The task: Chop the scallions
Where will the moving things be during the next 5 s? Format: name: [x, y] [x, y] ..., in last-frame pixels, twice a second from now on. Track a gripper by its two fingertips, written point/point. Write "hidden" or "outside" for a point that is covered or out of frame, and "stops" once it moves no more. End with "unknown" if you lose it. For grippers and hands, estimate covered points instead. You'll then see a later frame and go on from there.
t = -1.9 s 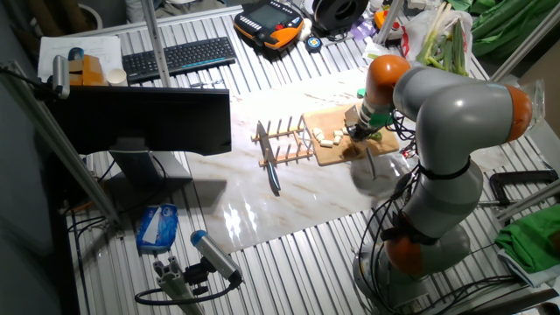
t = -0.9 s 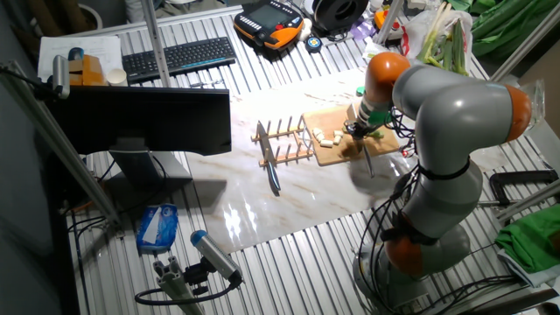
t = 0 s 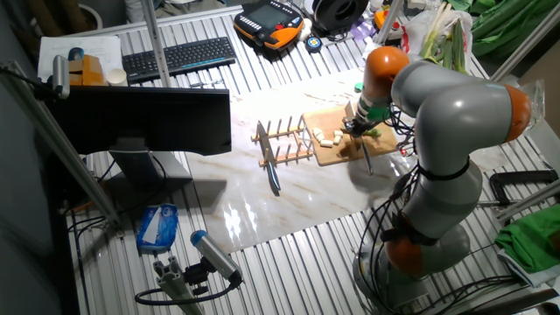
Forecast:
kitchen knife: [357, 133] [357, 132] [352, 136] [352, 133] [352, 132] [351, 133] [350, 133] [349, 130] stops
robot gripper: [355, 135]/[359, 134] [355, 134]/[359, 133] [350, 138]/[353, 137] [351, 135]/[354, 134] [351, 134]/[354, 133] [350, 135]/[353, 134] [348, 134]/[352, 133] [347, 131]/[351, 130] [347, 129]/[350, 128] [345, 123]/[348, 122] [344, 120]/[347, 120]

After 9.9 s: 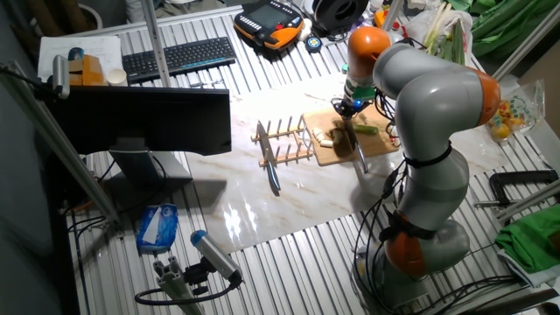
robot gripper: [347, 120]/[350, 119] [344, 121]/[347, 120] [344, 121]/[347, 120] [346, 121]/[349, 120] [345, 121]/[349, 121] [345, 123]/[349, 123] [346, 126]/[350, 126] [346, 127]/[349, 127] [346, 131]/[350, 131] [347, 135]/[351, 135] [348, 137]/[351, 137]

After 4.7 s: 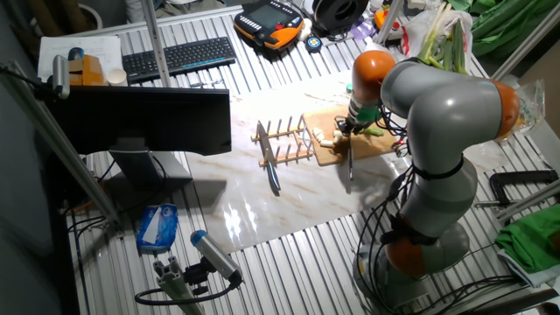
kitchen knife: [349, 137] [350, 138] [350, 139] [351, 140] [353, 137] [356, 126] [358, 122] [359, 119] stops
robot gripper: [347, 136]/[351, 136] [348, 138]/[352, 138] [349, 141]/[352, 141] [349, 144]/[353, 143] [352, 141]/[355, 140] [356, 130]/[359, 130] [357, 126]/[360, 126] [358, 122]/[362, 122] stops

